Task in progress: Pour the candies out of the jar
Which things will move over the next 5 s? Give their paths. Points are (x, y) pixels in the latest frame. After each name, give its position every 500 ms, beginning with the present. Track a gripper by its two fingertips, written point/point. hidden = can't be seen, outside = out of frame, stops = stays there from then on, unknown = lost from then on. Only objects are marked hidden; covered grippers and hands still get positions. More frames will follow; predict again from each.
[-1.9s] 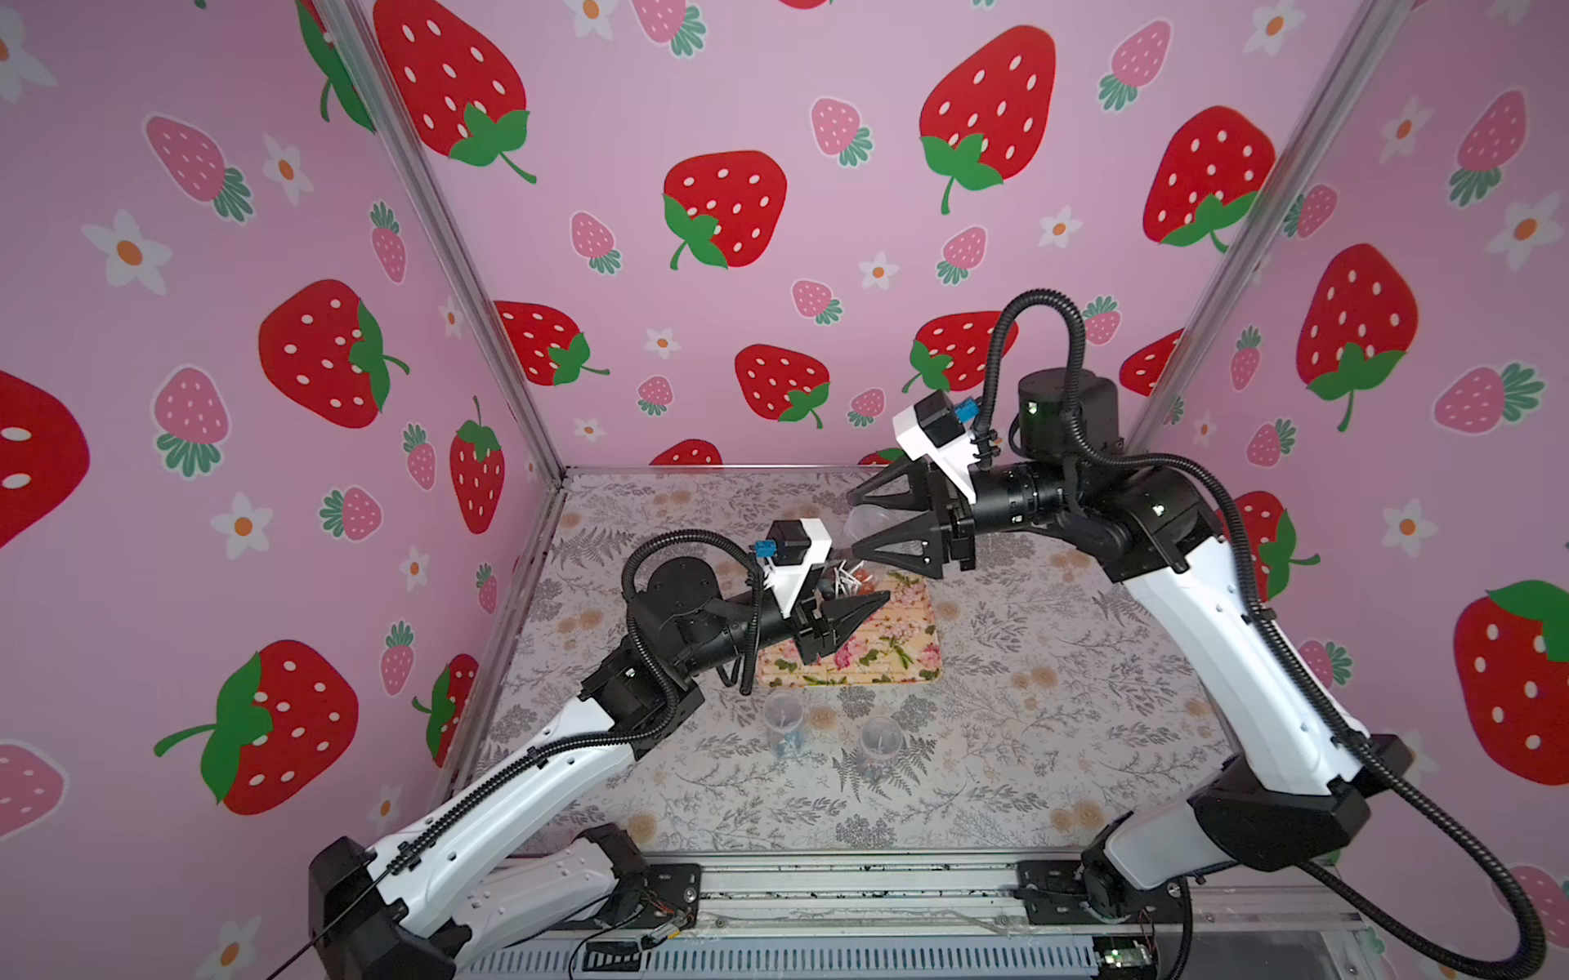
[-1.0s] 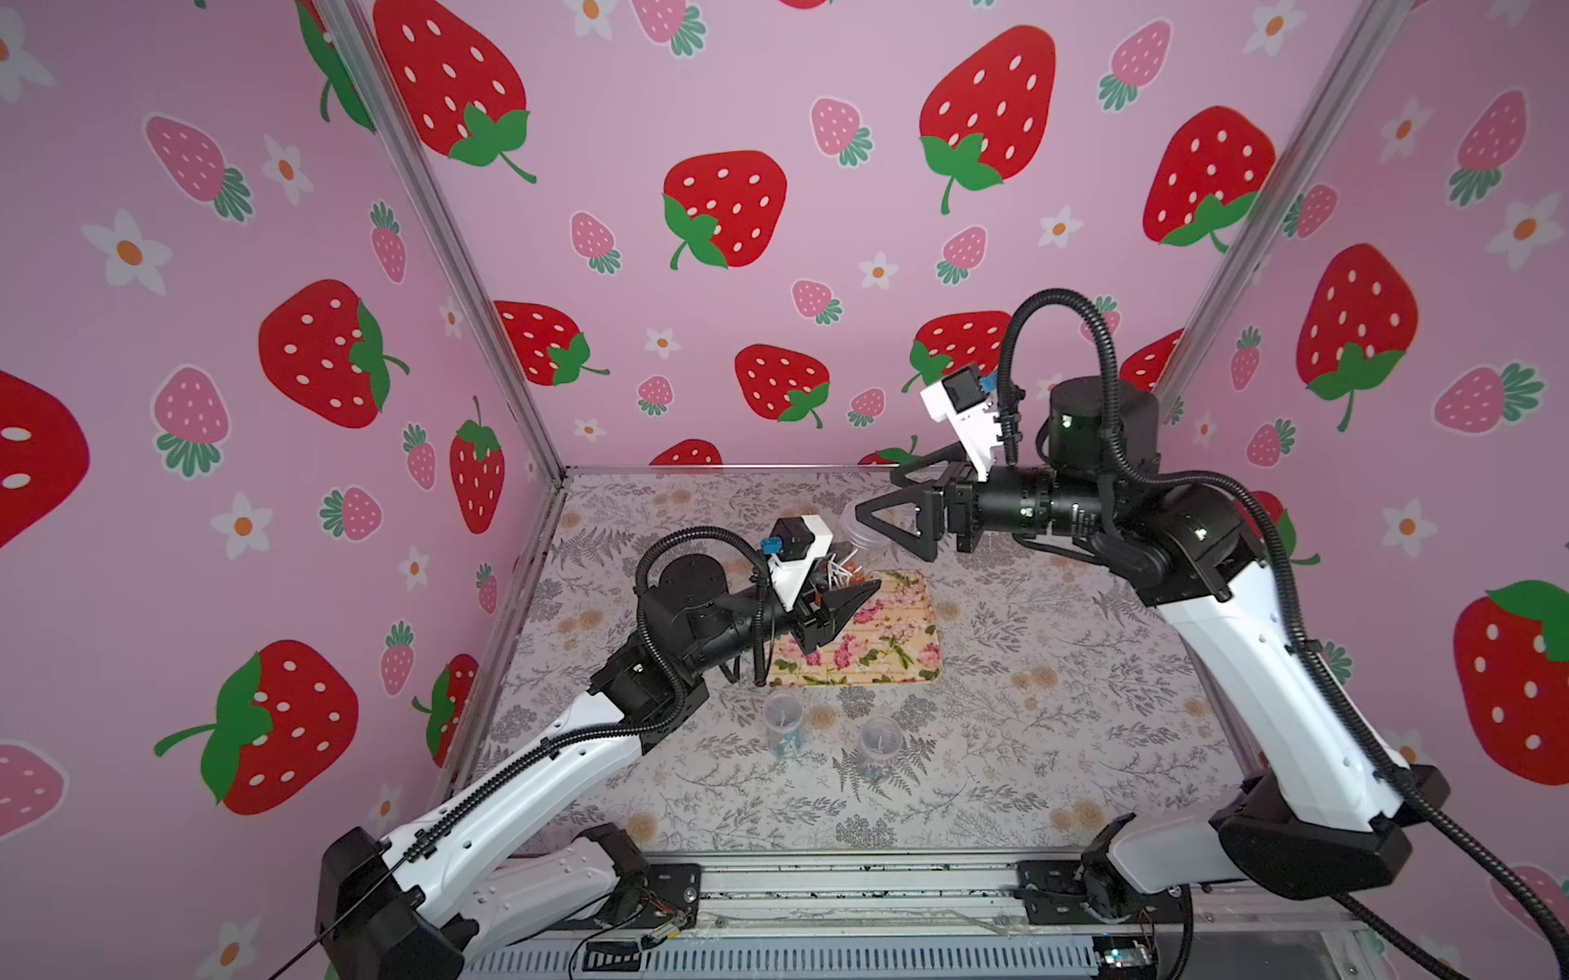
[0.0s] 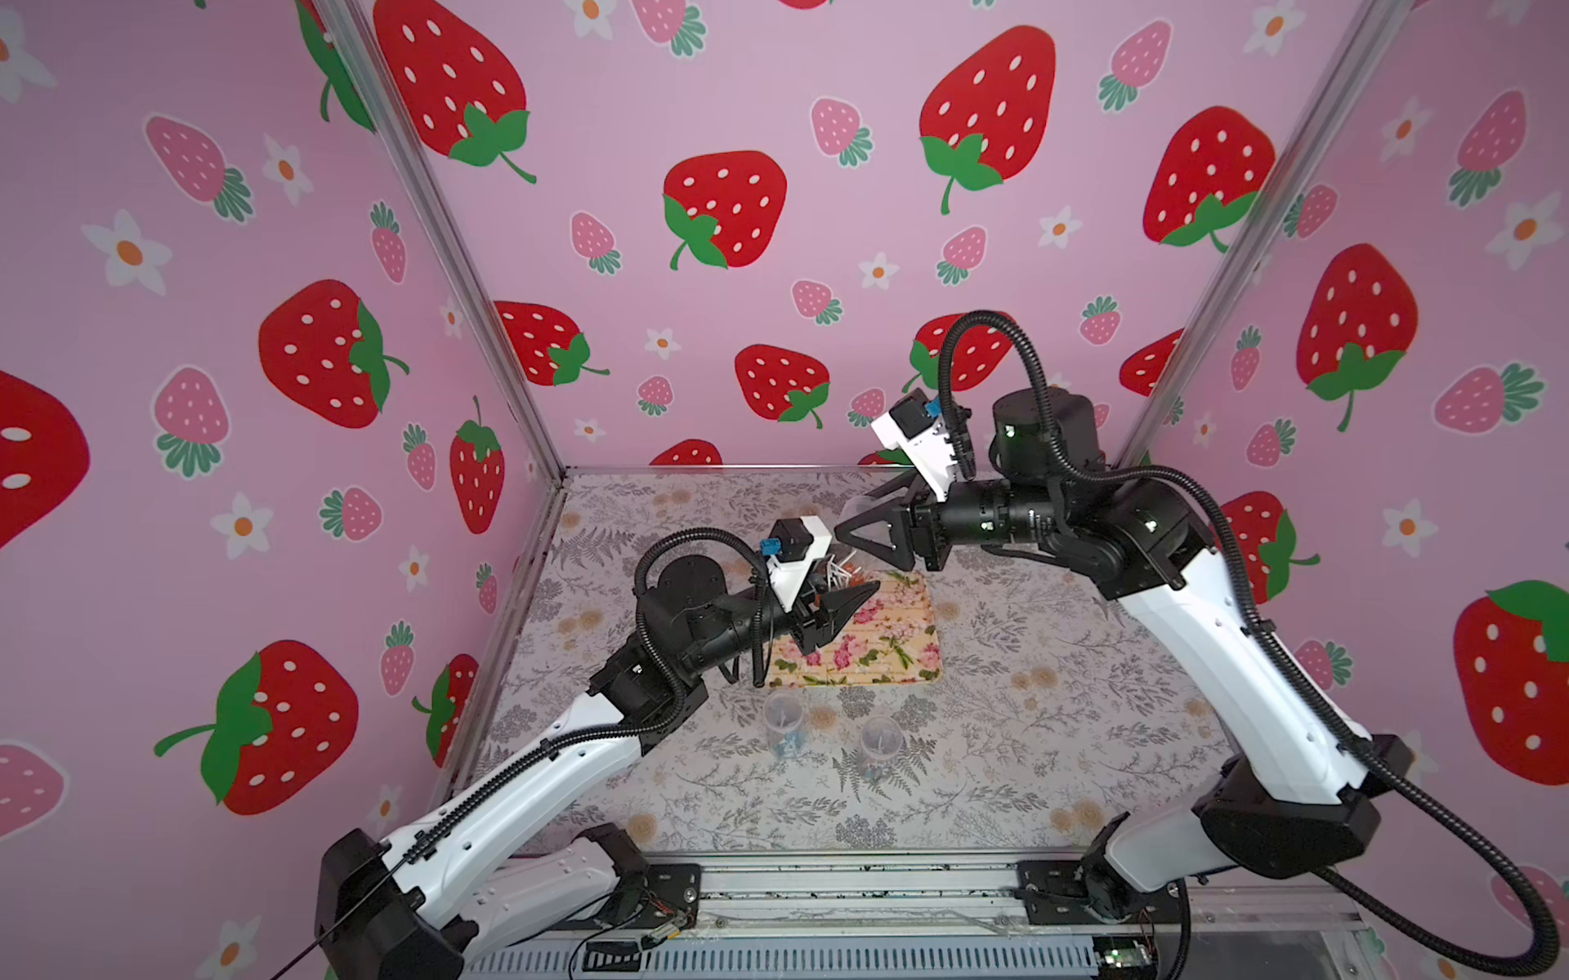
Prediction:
clear jar with red candies: (843, 561) (836, 561) (838, 561) (843, 563) (842, 562) (839, 559) (842, 561) (845, 564) (848, 568) (843, 583) (832, 602)
translucent jar lid: (860, 527) (859, 514) (865, 511) (891, 482) (931, 496) (964, 611) (973, 664) (968, 674) stops
small lollipop candies: (838, 581) (831, 581) (833, 581) (836, 585) (833, 590) (825, 588) (830, 588) (834, 589) (838, 590) (832, 604) (821, 619)
robot's left gripper: (850, 548)/(876, 583) (849, 545)/(874, 582) (853, 547)/(876, 586) (857, 553)/(878, 591) (854, 564)/(875, 602) (845, 561)/(867, 600) (846, 563)/(869, 600) (845, 562)/(869, 597) (847, 569)/(871, 601) (843, 583)/(868, 611) (822, 605)/(847, 625)
robot's right gripper: (839, 530)/(857, 506) (842, 532)/(843, 499) (853, 534)/(845, 498) (860, 508)/(855, 469) (896, 503)/(908, 463) (946, 601)/(976, 584) (964, 648)/(997, 641) (958, 655)/(991, 651) (951, 661)/(991, 658) (958, 635)/(1010, 635) (964, 634)/(1017, 637)

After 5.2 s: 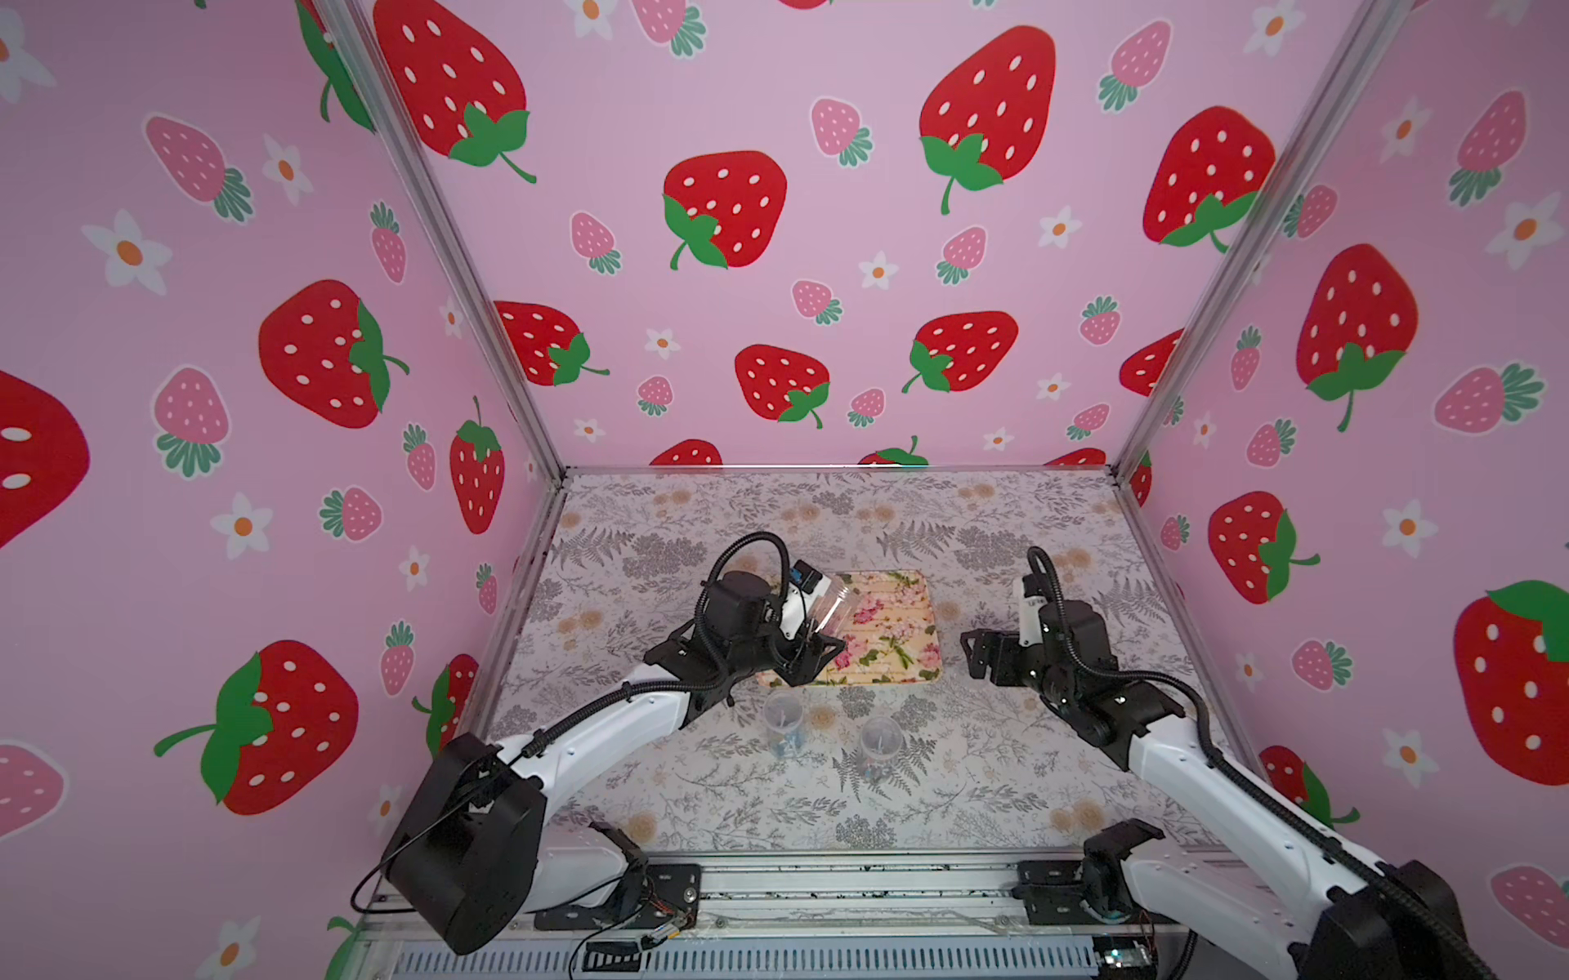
robot's left gripper: (818, 625)/(842, 645) (813, 629)/(836, 650) (798, 627)/(817, 654) (791, 616)/(801, 647) (797, 604)/(797, 638) (808, 605)/(802, 638) (813, 600)/(804, 631) (806, 596)/(796, 627) (797, 600)/(786, 632) (793, 607)/(784, 638) (784, 597)/(776, 629)
robot's right gripper: (964, 636)/(1017, 639) (967, 632)/(1020, 634) (971, 641)/(1024, 641) (974, 652)/(1027, 653) (973, 656)/(1027, 657) stops

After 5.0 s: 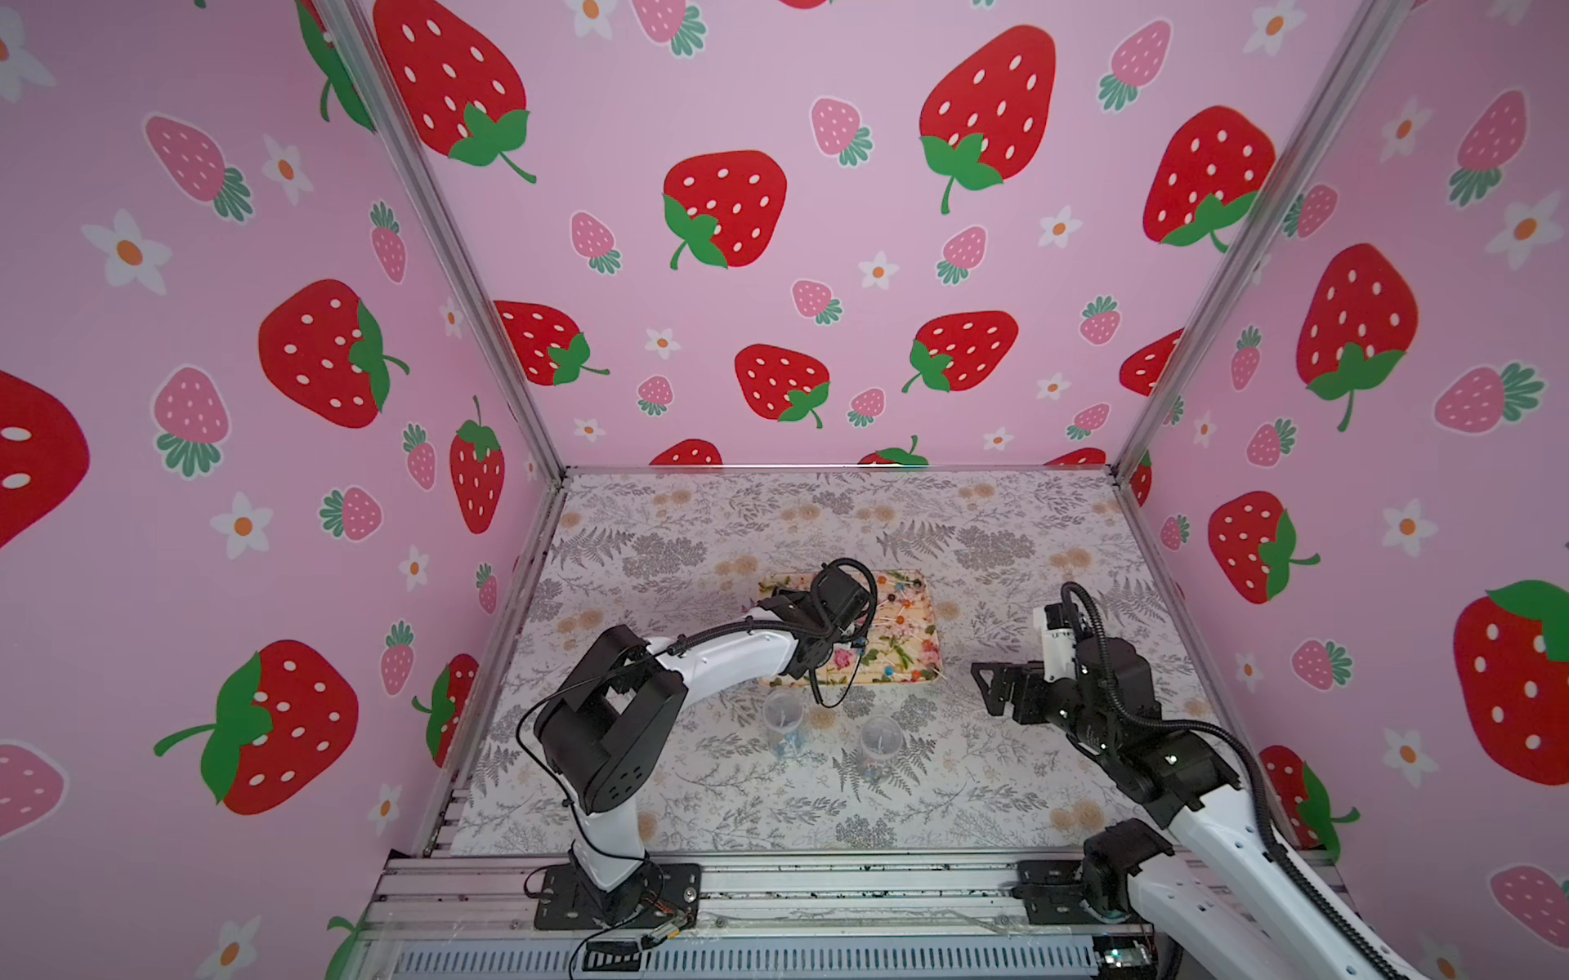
clear jar with red candies: (816, 620) (821, 622) (819, 614) (823, 617) (830, 614) (836, 610) (839, 610) (857, 597) (939, 546) (976, 537) (981, 541)
robot's left gripper: (784, 597)/(776, 629) (786, 604)/(780, 636) (785, 569)/(796, 604) (812, 593)/(833, 629) (823, 598)/(843, 633) (826, 607)/(845, 642) (828, 611)/(845, 647) (807, 592)/(838, 639) (721, 579)/(775, 607) (714, 602)/(769, 622) (714, 606)/(768, 625)
robot's right gripper: (973, 667)/(1027, 667) (975, 668)/(1028, 668) (954, 602)/(994, 599) (909, 554)/(924, 548) (876, 571)/(885, 565) (862, 584)/(867, 578) (852, 597)/(855, 593) (861, 590)/(864, 588) (936, 539)/(940, 537) (985, 541)/(989, 539) (987, 548)/(990, 546)

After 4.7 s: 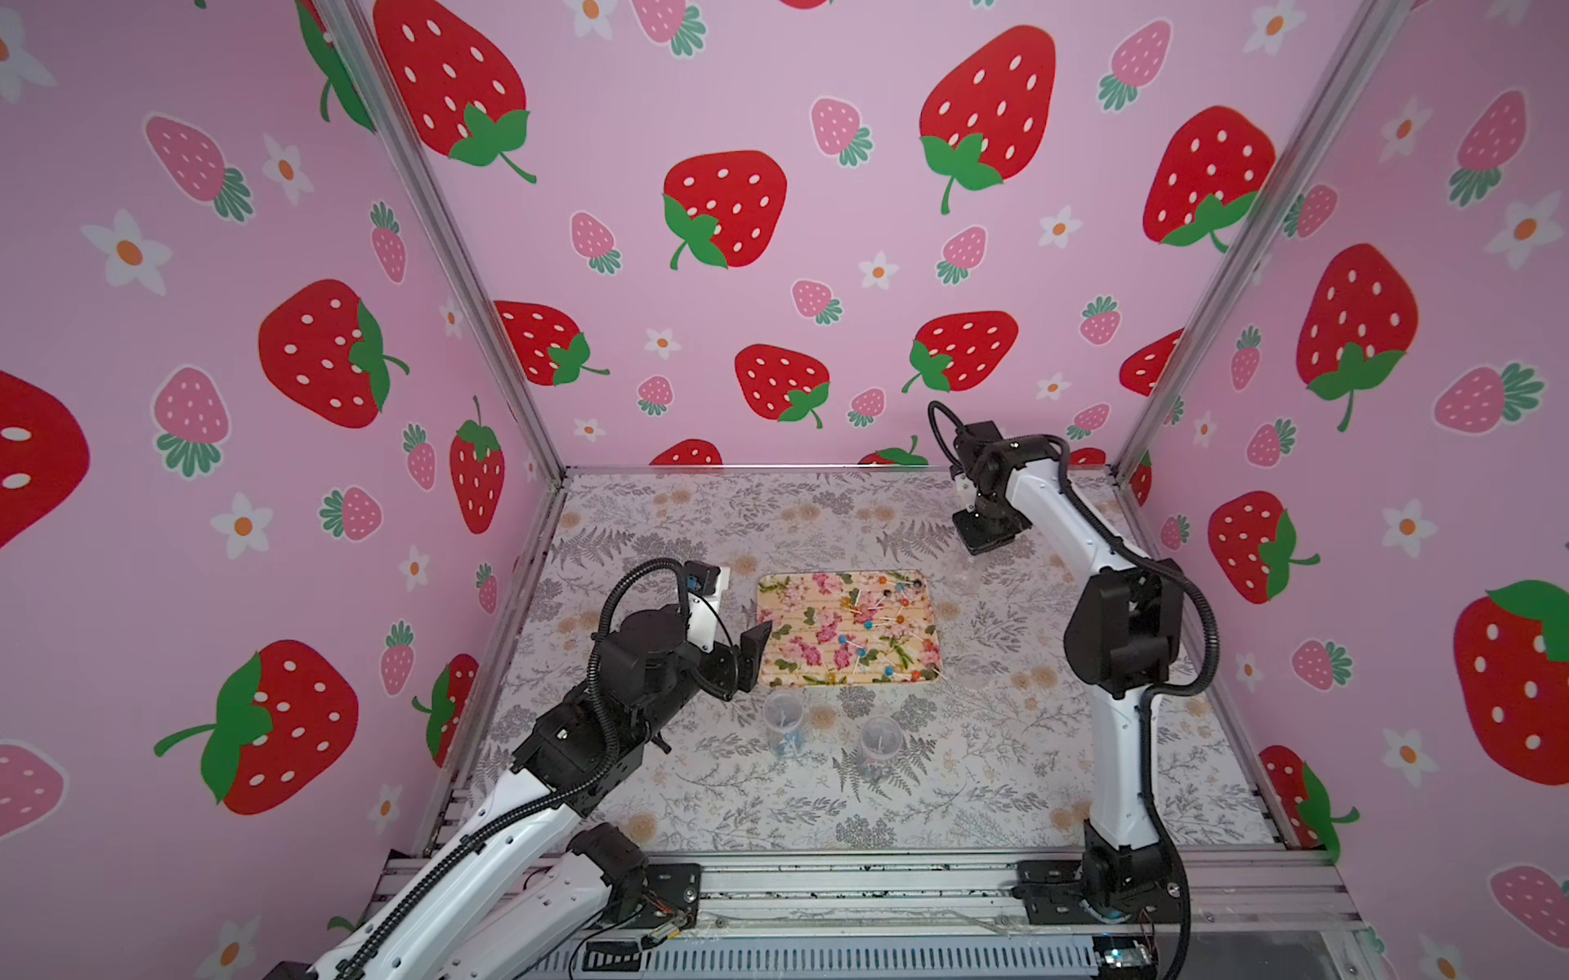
lidded clear jar with blue candies: (880, 745) (880, 745) (880, 745) (880, 745) (880, 745) (880, 745) (880, 745) (880, 745) (880, 745) (871, 653) (854, 590)
robot's left gripper: (714, 605)/(768, 625) (714, 607)/(768, 626) (711, 611)/(765, 629) (714, 608)/(767, 622) (691, 607)/(735, 593) (702, 621)/(739, 597) (701, 631)/(736, 604) (701, 631)/(735, 605) (703, 632)/(737, 606) (720, 612)/(755, 600) (787, 550)/(809, 584)
robot's right gripper: (986, 546)/(990, 544) (987, 548)/(991, 546) (982, 550)/(995, 544) (993, 518)/(1020, 508) (968, 606)/(1008, 587) (888, 703)/(931, 658) (867, 747)/(910, 696) (862, 764)/(899, 717) (871, 751)/(896, 721) (870, 663)/(897, 638) (862, 575)/(874, 550)

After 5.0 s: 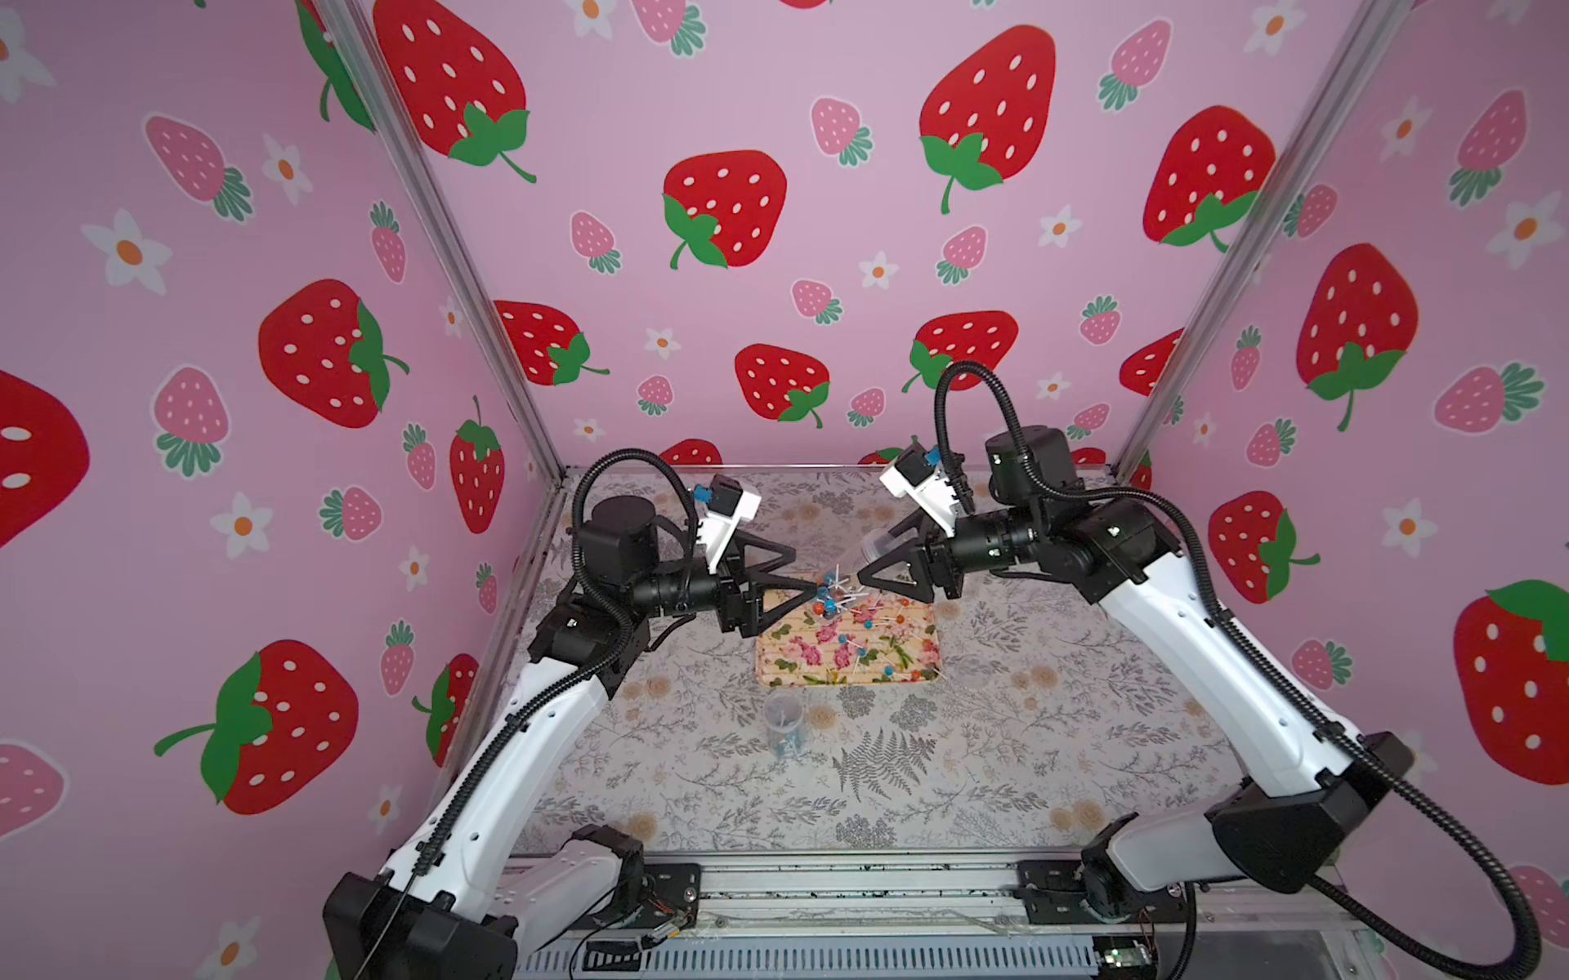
robot's left gripper: (794, 554)/(814, 589) (848, 585)/(854, 622) (854, 597)/(858, 628) (865, 597)/(869, 629) (872, 603)/(876, 634) (880, 607)/(884, 645) (880, 608)/(884, 639) (866, 599)/(878, 631) (863, 583)/(880, 614) stops
robot's right gripper: (861, 577)/(871, 552) (861, 587)/(863, 561) (863, 593)/(865, 569) (869, 592)/(871, 568) (873, 596)/(876, 572) (870, 593)/(871, 569) (868, 593)/(870, 568) (864, 588)/(877, 552) (859, 525)/(888, 507) (851, 533)/(878, 516) (851, 539)/(878, 521)

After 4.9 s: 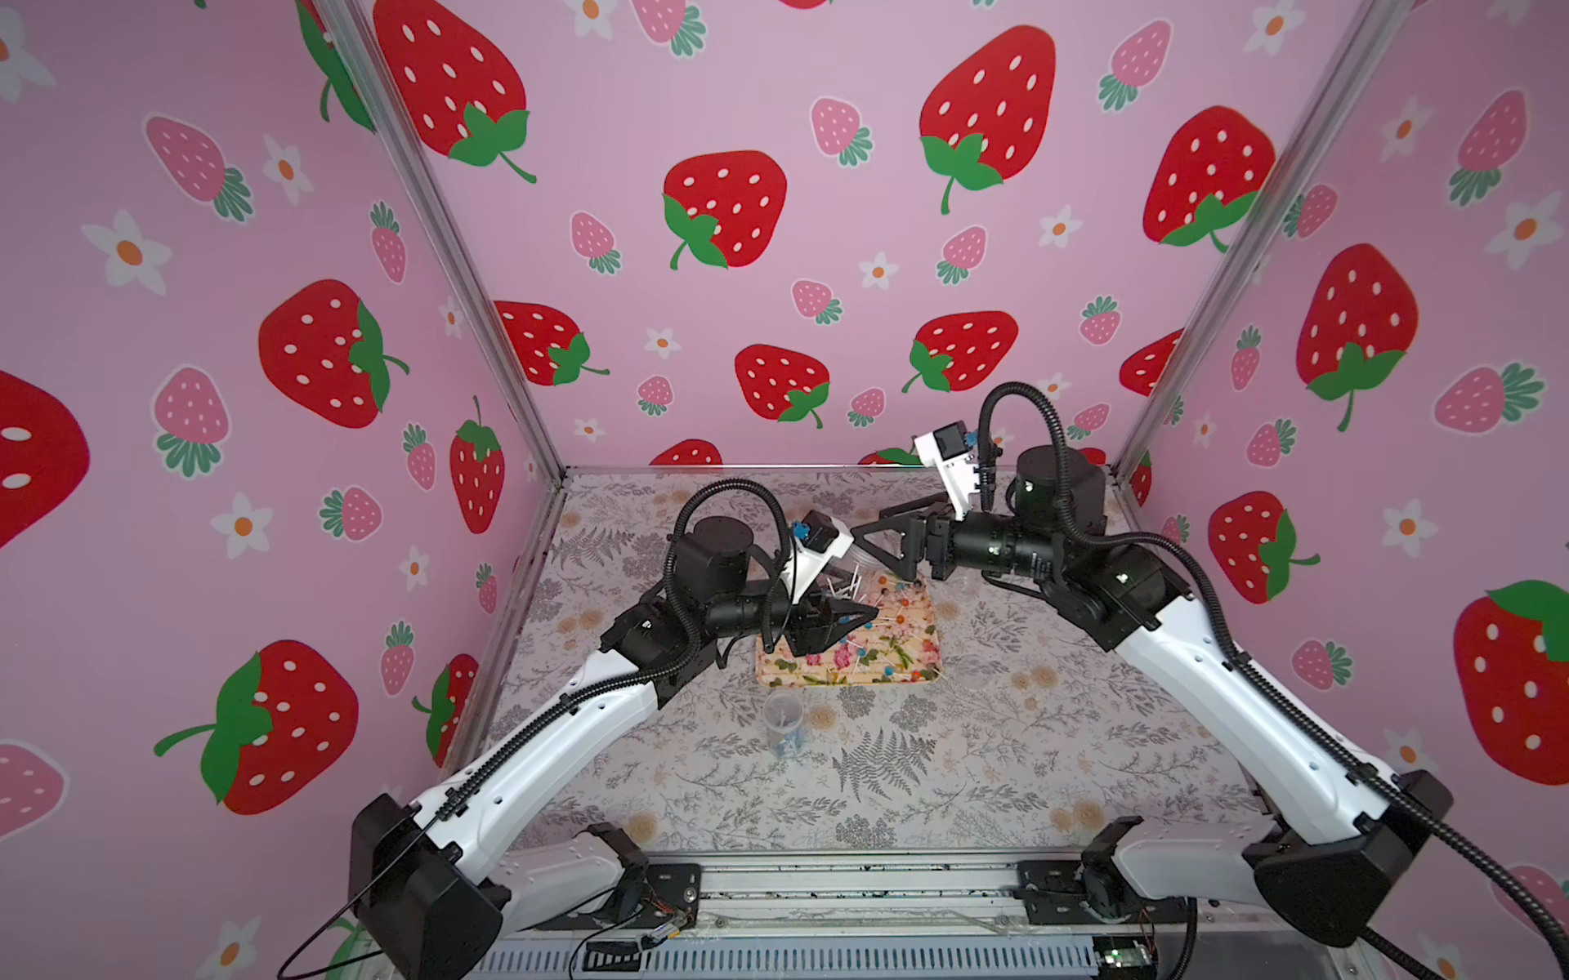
robot's right gripper: (850, 536)/(877, 519) (853, 560)/(877, 538) (855, 550)/(871, 526) (855, 554)/(865, 533) (872, 556)/(866, 520) (888, 562)/(866, 497) (887, 521)/(904, 476) (849, 543)/(871, 513) (845, 546)/(861, 521) (858, 544)/(864, 519) (877, 559)/(864, 517)

